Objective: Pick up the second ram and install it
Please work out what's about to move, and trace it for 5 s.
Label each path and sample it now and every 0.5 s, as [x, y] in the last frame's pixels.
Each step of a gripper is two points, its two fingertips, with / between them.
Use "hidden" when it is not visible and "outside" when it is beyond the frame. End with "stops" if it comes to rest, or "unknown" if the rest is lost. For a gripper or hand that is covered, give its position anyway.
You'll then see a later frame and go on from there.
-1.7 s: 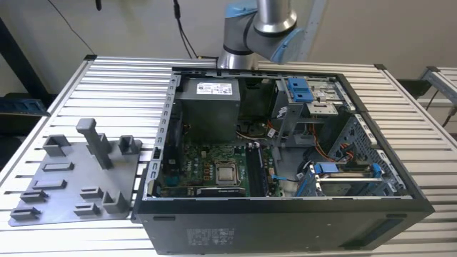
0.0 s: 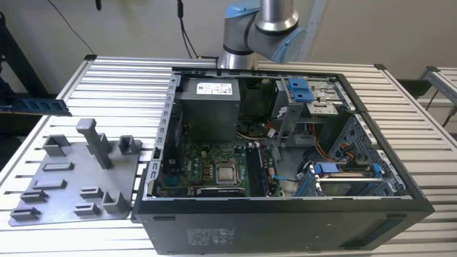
RAM memory stick: [14, 105] [22, 105] [31, 105] [39, 105] [46, 105] [54, 105] [62, 105] [70, 105] [78, 105] [85, 105] [93, 105]
gripper: [4, 104]/[2, 106] [13, 104]/[11, 106] [22, 104]/[20, 106] [29, 104]/[28, 106] [37, 104]/[35, 106] [45, 104]/[43, 106] [53, 104]/[51, 106] [61, 104]/[60, 106] [69, 104]/[68, 106] [77, 104]/[76, 106] [86, 104]/[84, 105]

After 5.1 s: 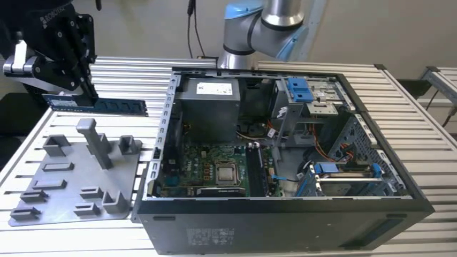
RAM memory stick: [95, 105] [107, 105] [118, 105] [129, 106] [139, 106] [150, 106] [161, 106] [172, 106] [181, 106] [190, 106] [202, 106]
gripper: [87, 104]/[86, 105] [99, 104]/[98, 105] [111, 103]/[110, 105] [121, 103]/[120, 105] [132, 103]/[132, 105] [145, 103]/[144, 105] [156, 103]/[155, 105] [165, 103]/[164, 105] [174, 103]/[173, 105] [184, 103]/[183, 105] [195, 103]/[195, 105]

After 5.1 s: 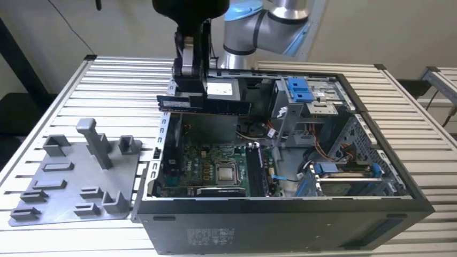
RAM memory stick: [204, 106] [216, 106] [229, 106] [241, 106] [253, 106] [266, 106] [275, 106] [283, 106] [285, 106] [286, 105] [285, 100]
gripper: [198, 103]/[198, 105] [210, 103]/[210, 105] [221, 103]/[221, 105] [235, 103]/[235, 105] [248, 103]/[248, 105] [259, 103]/[259, 105] [269, 103]/[269, 104] [276, 103]/[276, 104] [280, 102]/[281, 104] [281, 102]/[281, 104] [279, 98]/[280, 100]

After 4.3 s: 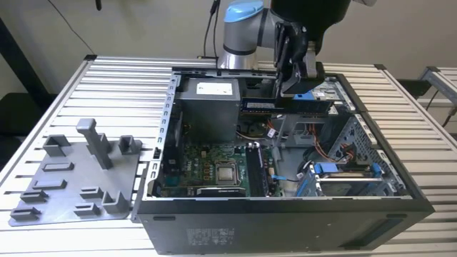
RAM memory stick: [287, 106] [285, 102] [283, 98] [282, 93] [280, 89] [278, 85] [277, 81] [276, 77] [275, 73] [274, 70] [273, 69]
gripper: [281, 102]/[281, 104] [280, 101]/[281, 102] [278, 95]/[279, 97] [276, 90]/[277, 92] [275, 85]/[275, 87] [273, 81]/[273, 82] [271, 76]/[272, 78] [270, 72]/[270, 73] [268, 68]/[269, 69] [267, 65]/[267, 66] [267, 64]/[267, 65]

